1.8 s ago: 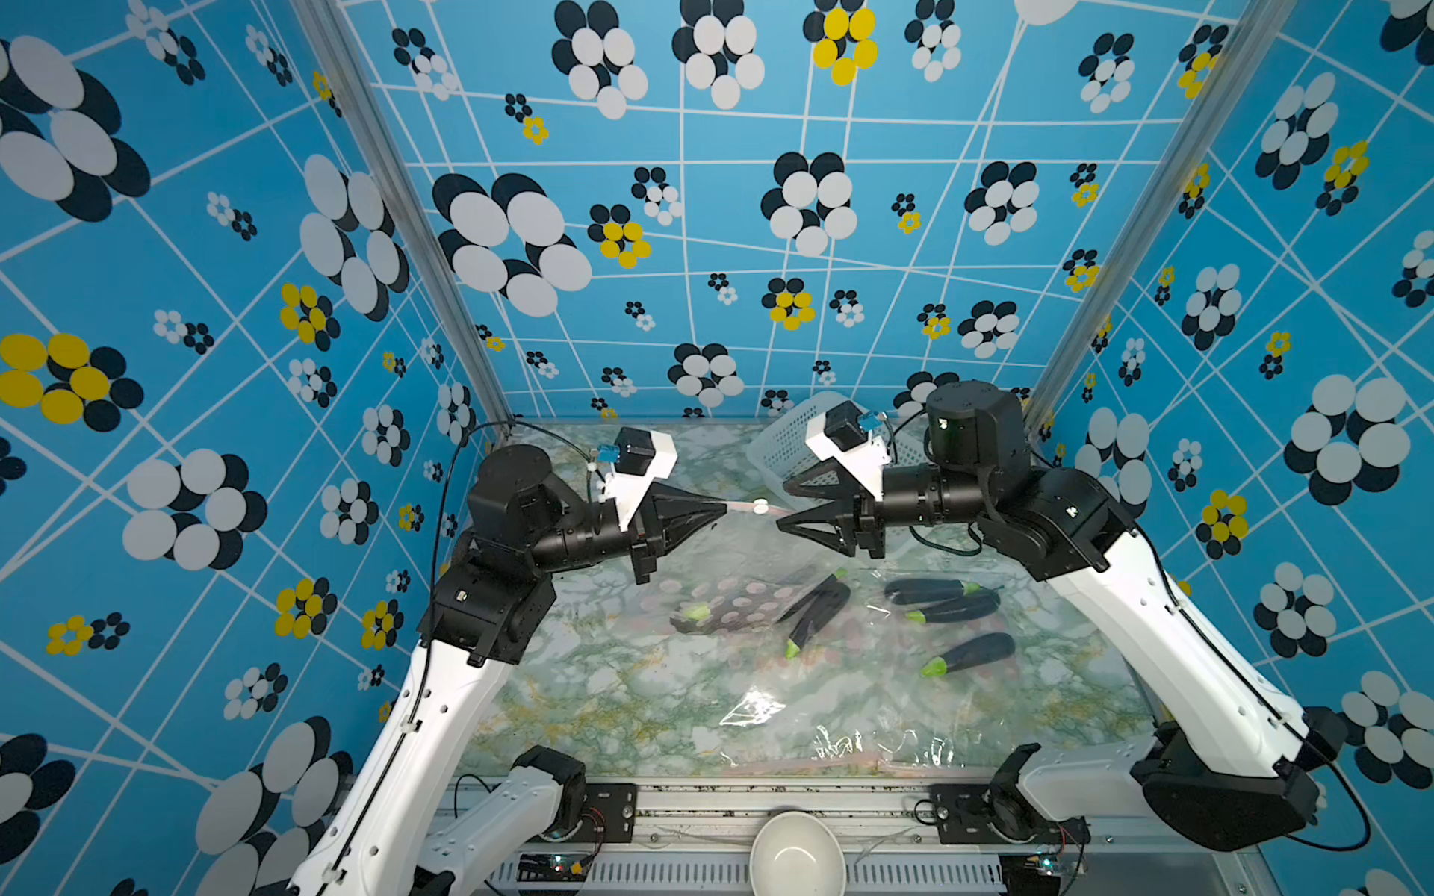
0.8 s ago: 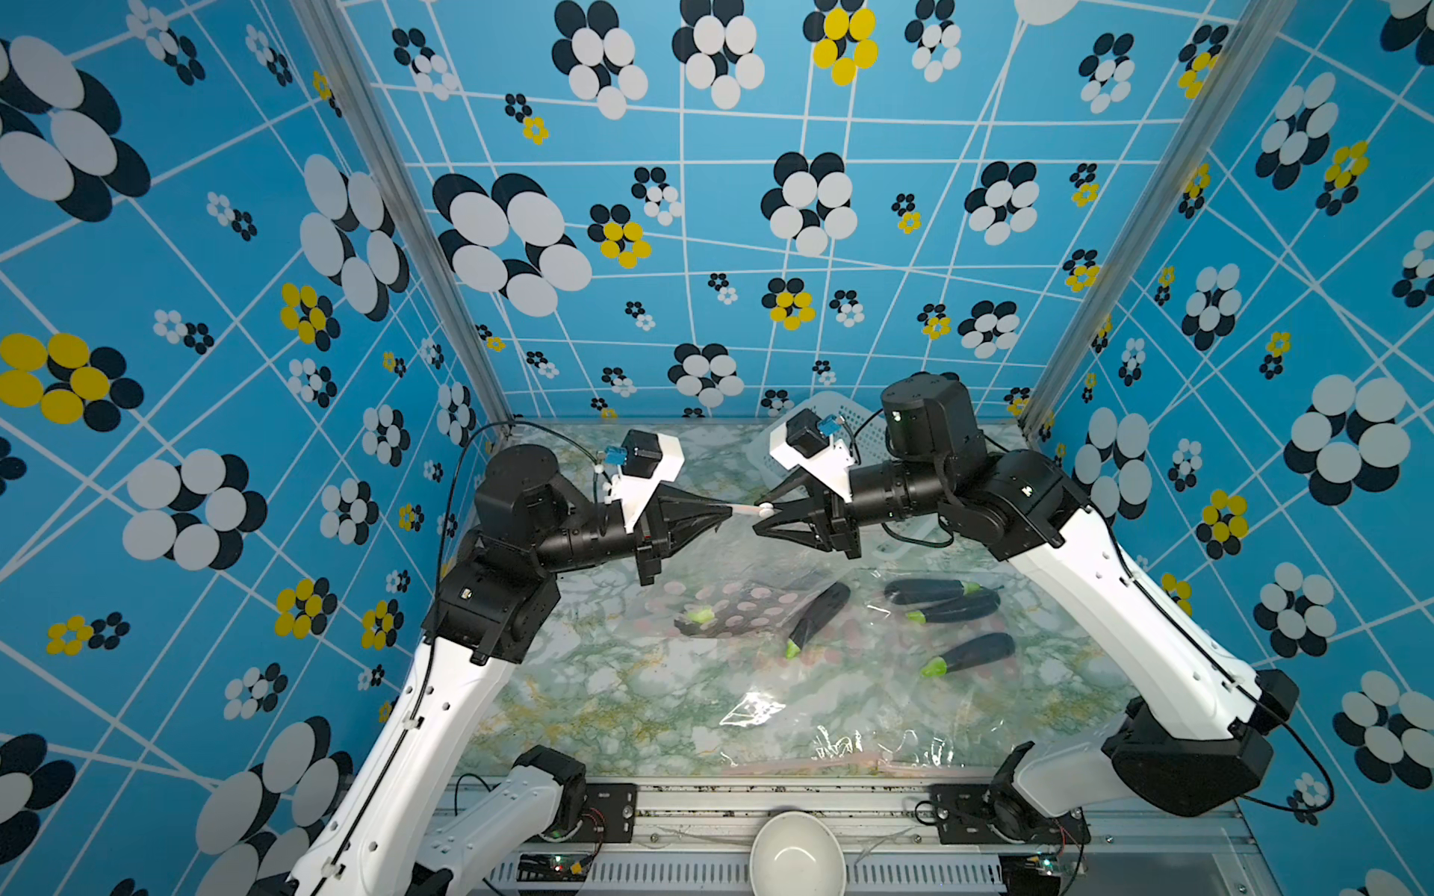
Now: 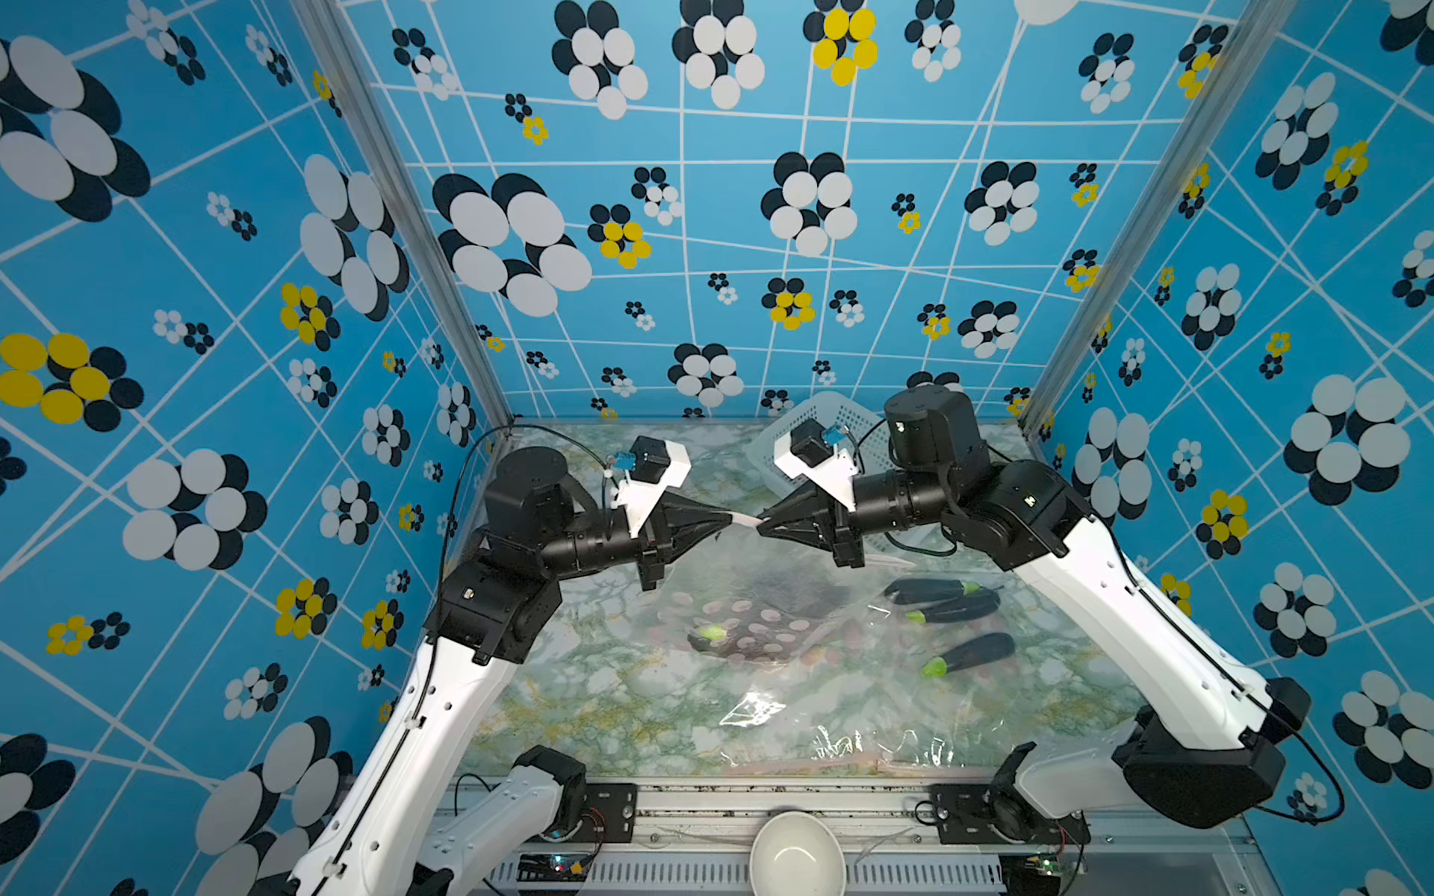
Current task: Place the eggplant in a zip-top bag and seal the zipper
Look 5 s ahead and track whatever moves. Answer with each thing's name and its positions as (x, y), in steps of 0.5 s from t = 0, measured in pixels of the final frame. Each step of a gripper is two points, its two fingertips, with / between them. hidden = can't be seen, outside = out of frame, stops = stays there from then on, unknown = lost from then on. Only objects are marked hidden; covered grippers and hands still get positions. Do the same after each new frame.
robot's left gripper: (728, 514)/(728, 514) (725, 522)/(725, 522) (725, 522)/(725, 522) (708, 503)/(708, 503) (713, 506)/(721, 525) (730, 519)/(743, 567) (756, 530)/(763, 561) (763, 535)/(766, 550) (763, 535)/(767, 555) (766, 540)/(767, 546) (741, 537)/(743, 546)
robot's right gripper: (761, 530)/(761, 525) (771, 536)/(772, 531) (774, 543)/(774, 537) (794, 558)/(795, 550) (785, 540)/(785, 539) (793, 565)/(793, 564) stops

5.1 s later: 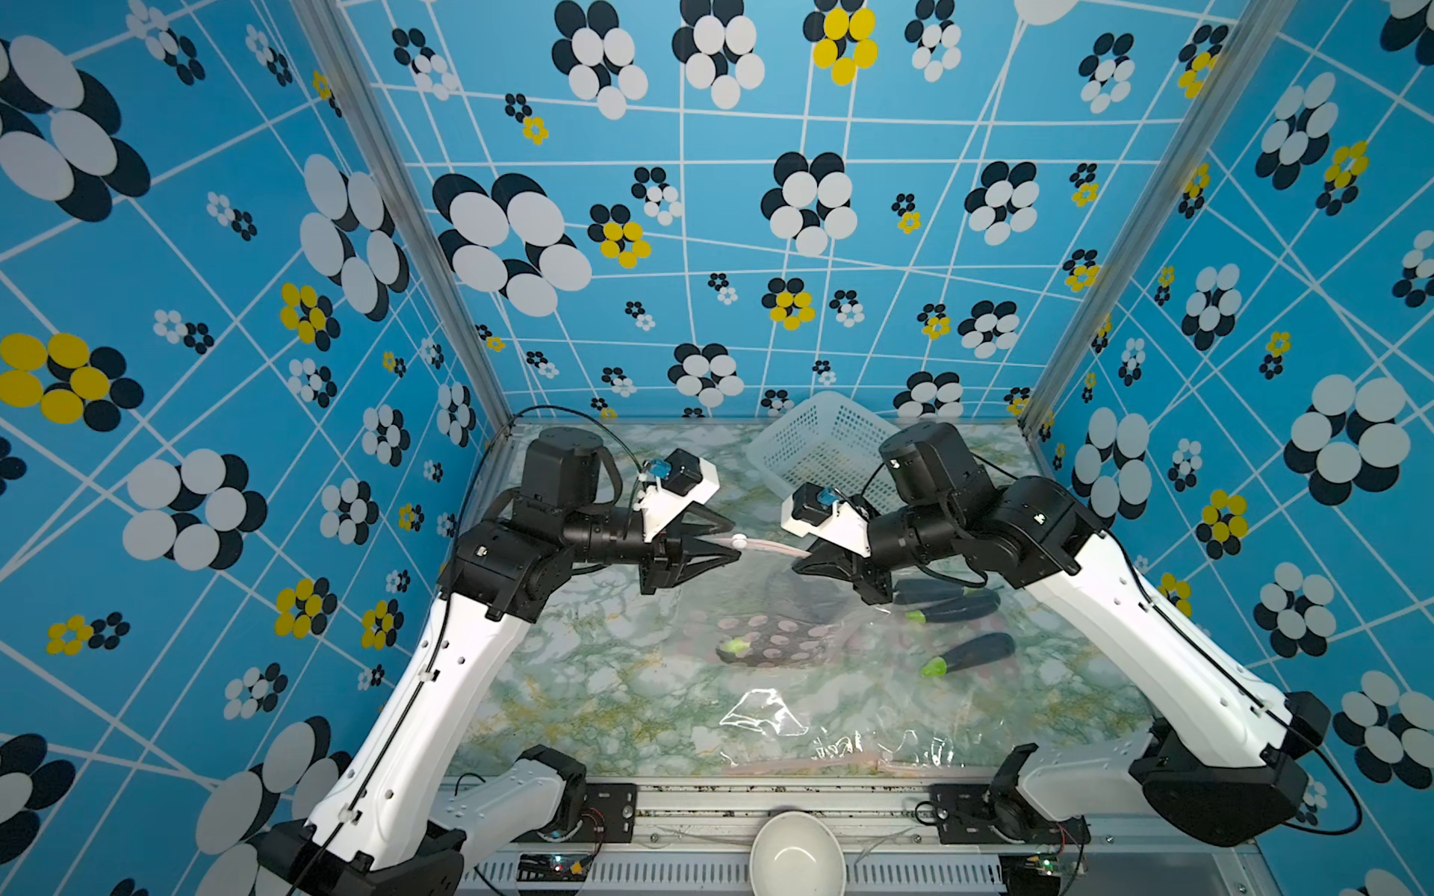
clear zip-top bag with eggplants: (773, 603) (774, 604) (771, 602) (768, 599) (771, 600) (773, 600) (772, 600) (757, 595) (739, 590) (735, 578) (726, 572)
robot's left gripper: (735, 526)/(741, 552) (718, 530)/(726, 557) (728, 539)/(728, 540) (727, 541)/(727, 541) (730, 541)/(730, 541) (732, 541)/(732, 542) (719, 532)/(719, 532) (700, 526)/(700, 527) (687, 516)/(687, 516) (692, 509)/(692, 509) (693, 504)/(693, 504)
robot's right gripper: (795, 570)/(795, 569) (800, 573)/(800, 572) (798, 574)/(798, 573) (762, 551)/(767, 525) (741, 540)/(743, 521) (738, 544)/(739, 533) (756, 545)/(756, 541) (806, 559)/(807, 556) (858, 561)/(860, 558) (813, 559)/(824, 524) (755, 548)/(759, 518)

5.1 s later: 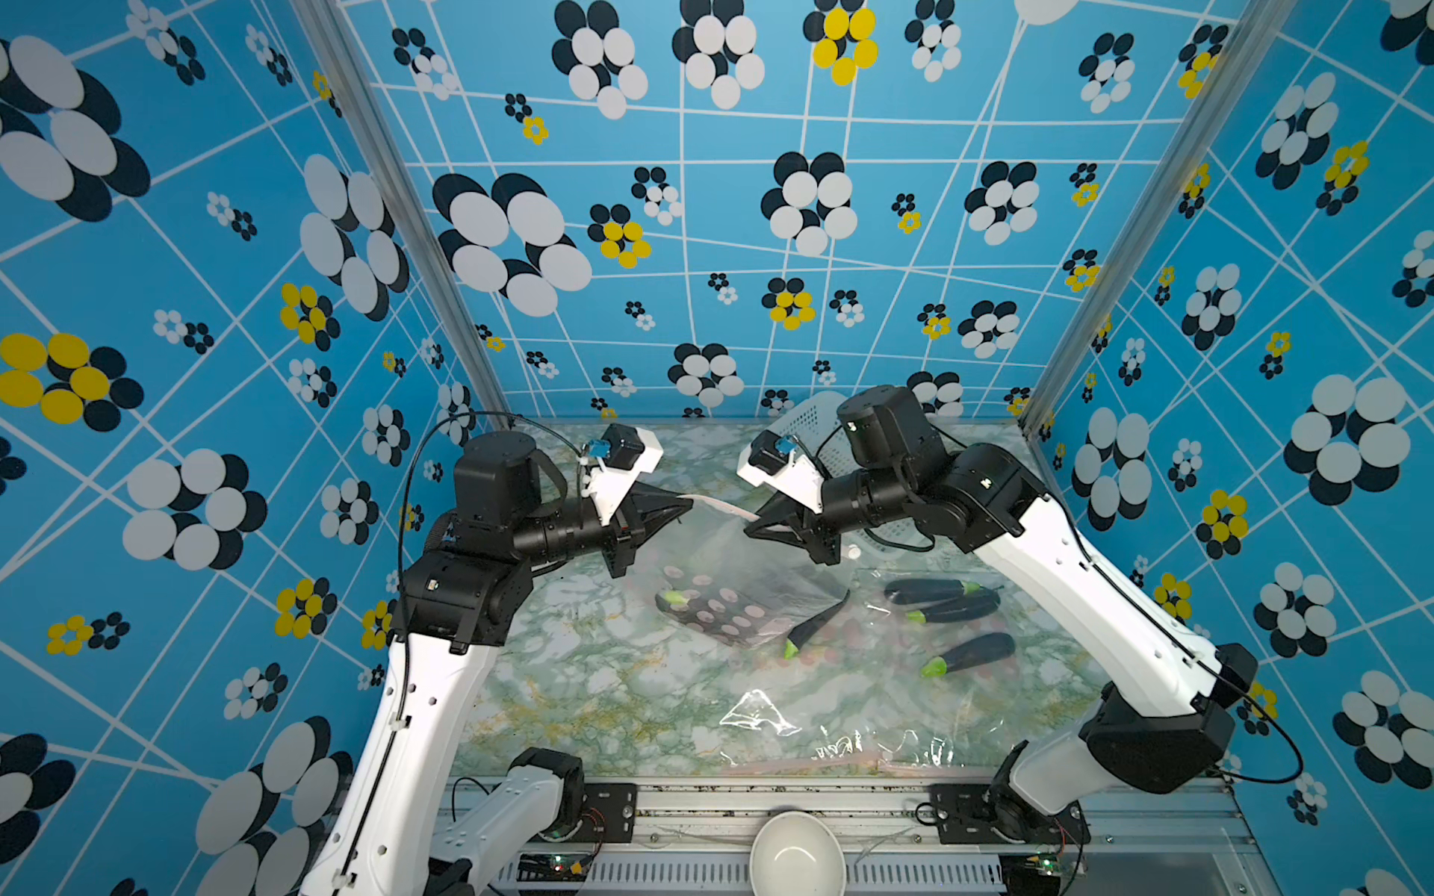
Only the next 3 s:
clear zip-top bag with eggplants: (724, 571) (688, 529) (656, 577) (637, 646) (634, 661) stops
robot's left gripper: (693, 501)/(693, 502) (582, 449)/(622, 457) (520, 449)/(567, 445) (538, 468)/(582, 461) (537, 524)/(597, 508) (543, 562)/(599, 553) (554, 545)/(608, 539)
robot's right gripper: (747, 534)/(748, 528) (709, 463)/(709, 462) (662, 549)/(662, 548) (628, 696)/(635, 658) (780, 557)/(821, 532) (967, 538)/(1025, 551) (957, 539)/(1011, 551)

